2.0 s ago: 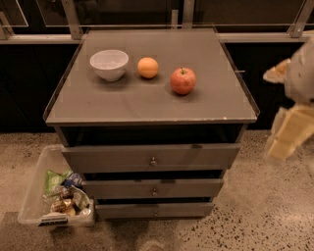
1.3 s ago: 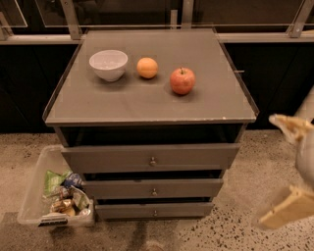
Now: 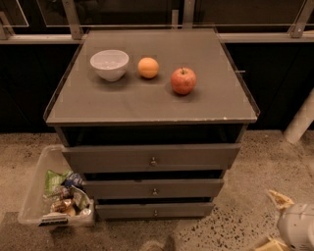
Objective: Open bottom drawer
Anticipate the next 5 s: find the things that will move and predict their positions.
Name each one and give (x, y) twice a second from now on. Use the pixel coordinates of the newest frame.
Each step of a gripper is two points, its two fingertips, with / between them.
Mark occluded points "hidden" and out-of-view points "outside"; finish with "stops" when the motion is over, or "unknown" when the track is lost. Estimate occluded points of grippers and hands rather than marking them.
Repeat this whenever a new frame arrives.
robot gripper with yellow fingers: (268, 191)/(247, 249) (257, 203)/(238, 249) (248, 209)/(232, 249) (242, 203)/(225, 247) (236, 198)/(219, 243) (230, 195)/(213, 235) (230, 197)/(210, 238) (222, 204)/(201, 244) (214, 209)/(194, 247) (209, 212)/(189, 248) (209, 214)/(187, 249)

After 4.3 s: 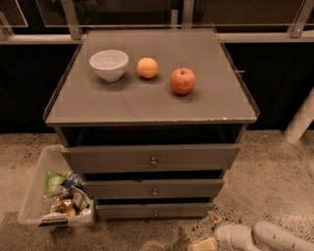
grey drawer with metal knob: (155, 209) (155, 209) (155, 209) (155, 209) (155, 209) (155, 209) (155, 209) (155, 209) (155, 211) (155, 213) (155, 217)
robot gripper with yellow fingers: (209, 212)/(190, 248) (209, 213)/(188, 248) (206, 210)/(185, 243) (202, 205)/(180, 235) (199, 203)/(177, 230) (197, 201)/(174, 226) (194, 200)/(172, 223) (194, 200)/(172, 224) (193, 200)/(173, 226) (194, 202)/(174, 228) (194, 209)/(176, 235)

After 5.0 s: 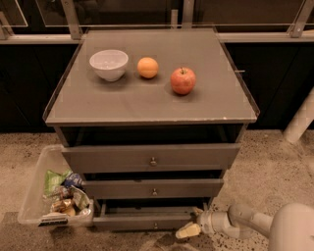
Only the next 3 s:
grey drawer with metal knob: (155, 217) (155, 220) (155, 222) stops
robot gripper with yellow fingers: (194, 209)/(176, 235) (192, 216)/(177, 241) (192, 216)/(177, 240) (191, 214)/(177, 239) (191, 216)/(176, 240) (190, 217)/(176, 240) (189, 218)/(176, 241)

